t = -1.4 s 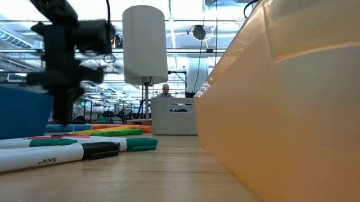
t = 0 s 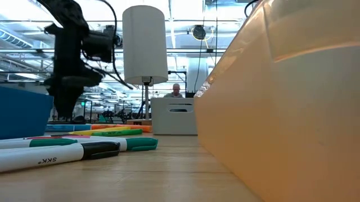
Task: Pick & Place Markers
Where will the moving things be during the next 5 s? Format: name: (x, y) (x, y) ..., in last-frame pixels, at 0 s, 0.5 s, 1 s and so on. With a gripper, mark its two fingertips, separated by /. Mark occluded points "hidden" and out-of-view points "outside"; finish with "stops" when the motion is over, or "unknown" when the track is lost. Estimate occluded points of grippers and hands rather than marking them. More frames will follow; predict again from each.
blue marker: (57, 128) (55, 128) (53, 128) (61, 117) (145, 39) (193, 26) (200, 28) (199, 31) (216, 47) hidden hidden
robot's left gripper: (58, 116)/(64, 118) (51, 125)/(56, 128) (50, 134)/(55, 136) (72, 121)/(74, 121) (159, 25)/(160, 23) (201, 17)/(201, 15) (203, 15)/(203, 13) (203, 18)/(203, 15) (184, 24)/(189, 13) (163, 38)/(170, 30) (164, 37)/(170, 30)
robot's right gripper: (239, 83)/(244, 84) (240, 83)/(245, 85) (240, 83)/(245, 85) (239, 83)/(245, 85) (227, 58)/(228, 65) (211, 26)/(208, 36) (191, 31)/(189, 40) (189, 30)/(188, 32) (199, 49)/(199, 50) (245, 81)/(247, 82) (259, 91)/(261, 92)

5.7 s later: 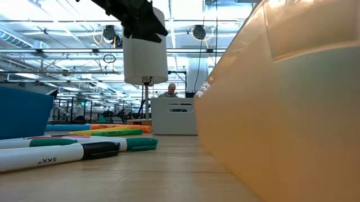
blue marker: (68, 127) (68, 127) (68, 127) (68, 127) (68, 127) (68, 127) (68, 127) (68, 127) (68, 127) (68, 128) (79, 117)
robot's left gripper: (162, 41)/(168, 34) (124, 74)/(133, 71) (85, 89)/(100, 89) (75, 104)/(89, 106) (41, 92)/(58, 100) (41, 92)/(58, 100) (34, 118)/(48, 124) (55, 122)/(63, 127) (68, 132)/(73, 135) (68, 136)/(71, 136) (73, 128)/(74, 128)
robot's right gripper: (252, 83)/(261, 86) (229, 57)/(234, 64) (228, 57)/(233, 63) (228, 56)/(231, 63) stops

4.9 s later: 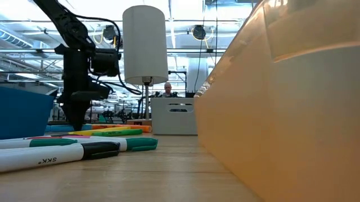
blue marker: (69, 128) (123, 72) (182, 21) (199, 25) (204, 29) (206, 25) (211, 25) (211, 32) hidden hidden hidden
robot's left gripper: (70, 133)/(71, 134) (136, 70)/(136, 67) (186, 13)/(186, 10) (214, 14)/(214, 11) (208, 20)/(207, 18) (211, 12)/(210, 9) (217, 14)/(216, 10) (217, 15)/(216, 8) (183, 37)/(187, 24) (129, 73)/(138, 70) (123, 75)/(131, 73)
robot's right gripper: (228, 55)/(230, 62) (227, 53)/(230, 60) (213, 40)/(213, 49) (202, 38)/(202, 47) (205, 49)/(205, 58) (204, 28)/(202, 38) (205, 23)/(202, 31) (204, 31)/(204, 32) (214, 68)/(214, 69) (255, 101)/(257, 101) (255, 104)/(262, 102)

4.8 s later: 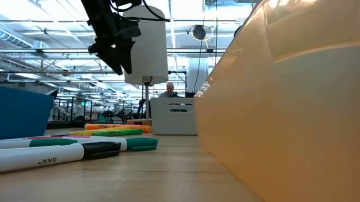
orange marker: (103, 127) (103, 127) (103, 127) (103, 127) (103, 127) (103, 127) (100, 127) (96, 127) (88, 128) (77, 129) (70, 130)
pale yellow highlighter: hidden hidden hidden (100, 127) (101, 127) (102, 127) (98, 127) (93, 127) (85, 127) stops
robot's left gripper: (123, 75)/(131, 73) (104, 81)/(112, 81) (74, 109)/(79, 111) (85, 113)/(85, 113) (76, 115)/(76, 115) (96, 115)/(96, 115) (105, 127)/(105, 127) (98, 129)/(98, 129) (97, 95)/(98, 95) (99, 102)/(95, 102) (78, 118)/(70, 116)
robot's right gripper: (256, 103)/(261, 103) (255, 104)/(262, 102) (251, 103)/(259, 102) (249, 102)/(256, 102) (249, 102)/(256, 102) (247, 100)/(253, 100) stops

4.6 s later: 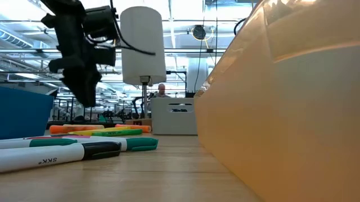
orange marker: (74, 129) (68, 130) (63, 130) (77, 114) (123, 73) (165, 43) (188, 39) (200, 35) (201, 34) (201, 44) (202, 57)
pale yellow highlighter: (83, 127) (87, 128) (91, 128) (92, 128) (90, 128) stops
robot's left gripper: (95, 107)/(90, 108) (75, 121)/(66, 120) (69, 144)/(58, 146) (60, 136)/(56, 136) (126, 65)/(124, 64) (172, 25)/(172, 24) (199, 28)/(199, 26) (205, 16)/(204, 13) (206, 18)/(205, 16) (206, 34)/(206, 26) (185, 42)/(189, 31)
robot's right gripper: (247, 100)/(253, 100) (247, 100)/(253, 100) (247, 100)/(253, 100) (246, 100)/(253, 100) (246, 99)/(252, 100) (227, 79)/(230, 82) (204, 50)/(203, 54) (197, 43)/(195, 48) (194, 41)/(192, 44) (193, 46)/(192, 47) (217, 90)/(217, 90)

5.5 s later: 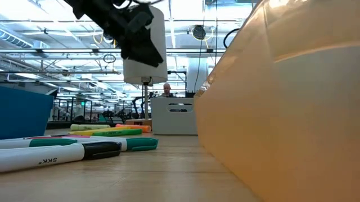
robot's left gripper: (159, 65)/(163, 61) (158, 67)/(161, 64) (152, 72)/(156, 69) (151, 74)/(154, 70) (133, 87)/(138, 84) (85, 104)/(97, 104) (83, 113)/(93, 114) (86, 114)/(88, 117) (87, 129)/(85, 132) (75, 129)/(79, 131) (16, 119)/(31, 126)
robot's right gripper: (252, 111)/(253, 111) (244, 99)/(245, 98) (273, 105)/(274, 104) (269, 118)/(271, 118) (261, 107)/(268, 107) (256, 88)/(263, 90) (252, 84)/(258, 88) stops

